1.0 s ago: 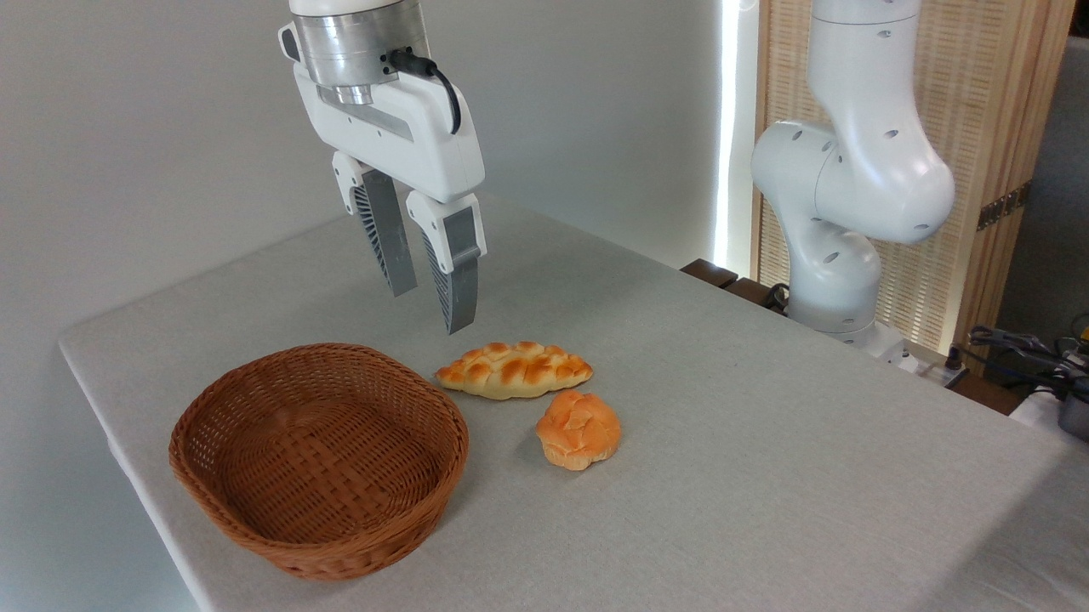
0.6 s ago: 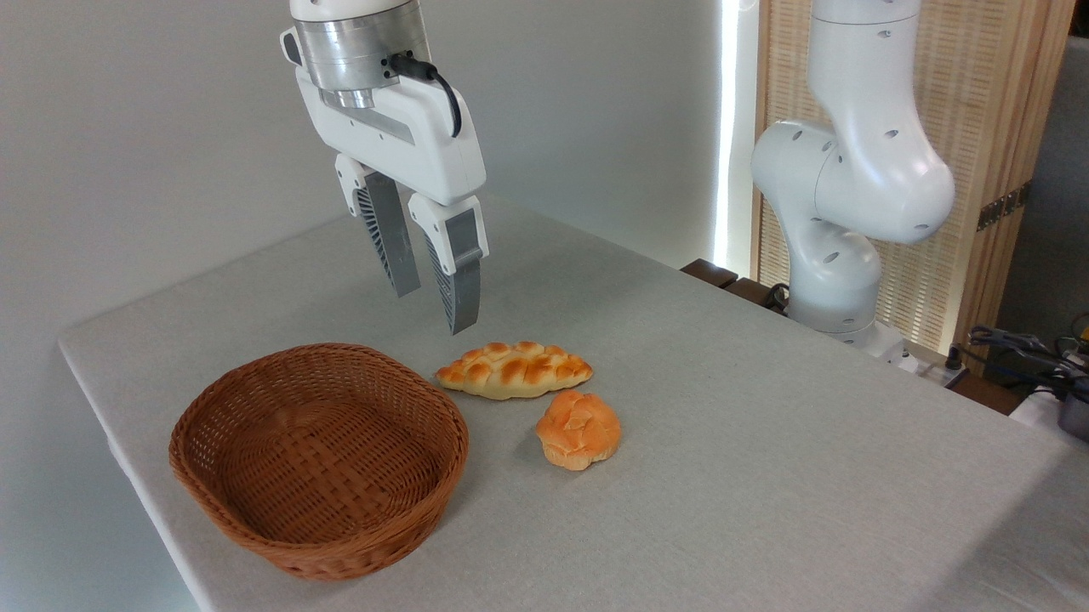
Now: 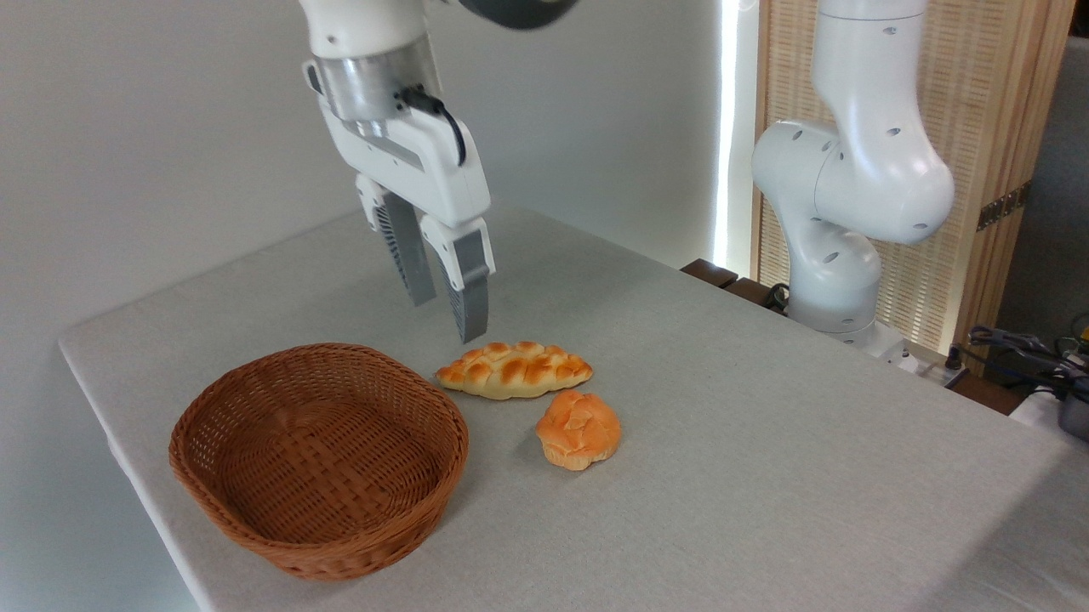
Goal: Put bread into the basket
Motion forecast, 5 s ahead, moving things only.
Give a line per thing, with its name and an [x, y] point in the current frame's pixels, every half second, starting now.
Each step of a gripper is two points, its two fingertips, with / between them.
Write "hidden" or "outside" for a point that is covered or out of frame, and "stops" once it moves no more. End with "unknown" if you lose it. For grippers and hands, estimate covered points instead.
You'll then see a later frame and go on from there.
long braided bread: [514, 371] [514, 371] [514, 371] [514, 371] [514, 369] [501, 326] [362, 330] [285, 374] [269, 393] [271, 416] [274, 428]
white gripper with gray fingers: [424, 301]/[473, 338] [488, 323]/[519, 359] [533, 345]/[534, 389] [524, 357]/[524, 398] [522, 360]/[524, 386] [511, 316]/[510, 338] [373, 319]/[391, 342] [295, 361]/[317, 389] [280, 380]/[302, 409] [272, 373]/[298, 415] [327, 333]/[372, 378]

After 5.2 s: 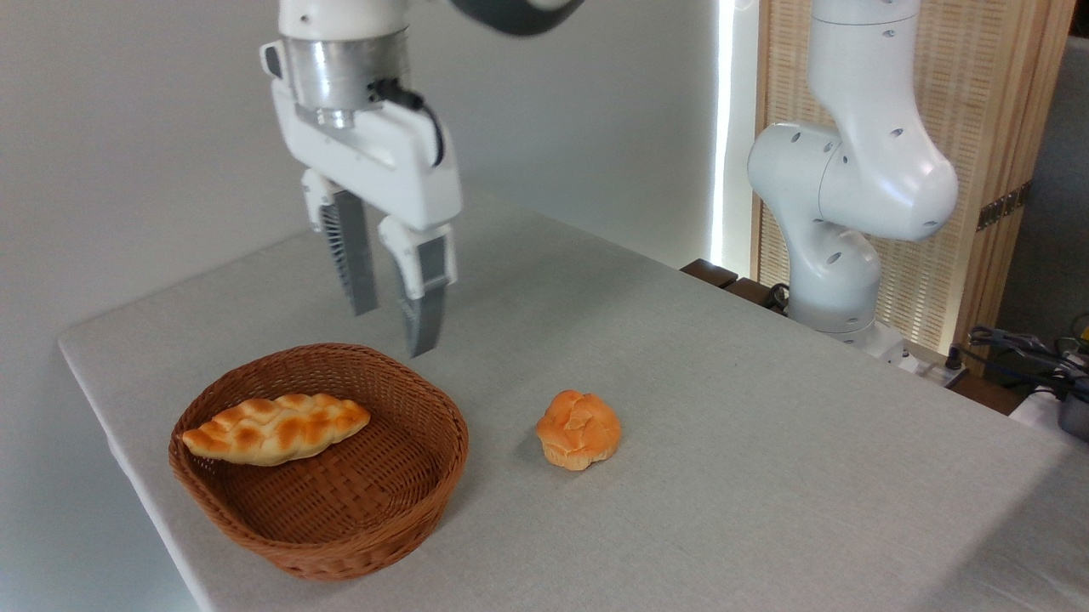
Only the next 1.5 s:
white gripper with gray fingers: [366, 311]/[422, 352] [397, 308]/[454, 345] [401, 302]/[462, 340] [400, 300]/[461, 337]

